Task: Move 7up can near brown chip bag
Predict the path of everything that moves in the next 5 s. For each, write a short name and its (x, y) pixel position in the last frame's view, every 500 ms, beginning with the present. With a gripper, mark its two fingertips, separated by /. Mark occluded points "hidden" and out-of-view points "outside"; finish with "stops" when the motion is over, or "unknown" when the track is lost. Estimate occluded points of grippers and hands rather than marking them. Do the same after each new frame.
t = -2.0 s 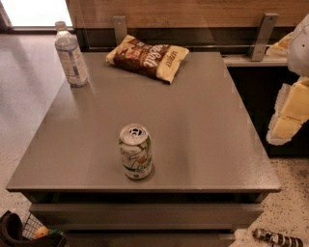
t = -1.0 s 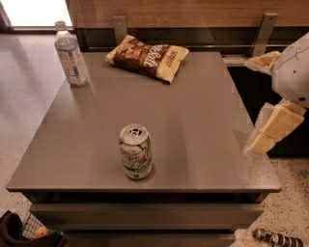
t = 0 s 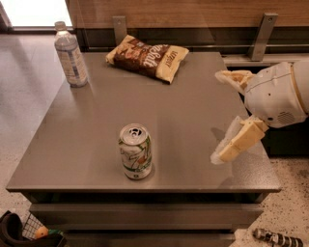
7up can: (136, 152) (136, 152) (136, 152) (136, 152) (136, 152) (136, 152) (136, 152) (134, 153) (132, 154) (135, 146) (148, 113)
white robot gripper with yellow fingers: (214, 160)/(216, 75) (206, 164)/(211, 78) (186, 173)/(194, 89) (162, 178)/(171, 97) (144, 185)/(155, 103) (133, 190)/(144, 114) (119, 185)/(133, 125) (118, 176)/(130, 130) (117, 167)/(127, 135) (119, 158)/(131, 127) (133, 124)/(144, 96)

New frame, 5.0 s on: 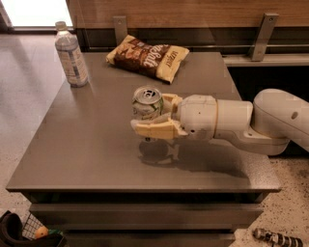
7up can: (148, 113) (171, 82) (189, 64) (195, 57) (195, 56) (203, 51) (210, 51) (207, 53) (204, 54) (201, 54) (200, 54)
white robot gripper with yellow fingers: (133, 124)/(144, 96) (156, 89)/(167, 67) (174, 69)/(186, 51) (181, 61)/(193, 46) (181, 60)/(192, 45) (189, 54)/(200, 42) (197, 53)/(207, 42) (195, 54)/(205, 44) (193, 55)/(202, 46) (190, 55)/(199, 46) (189, 55)/(198, 46)

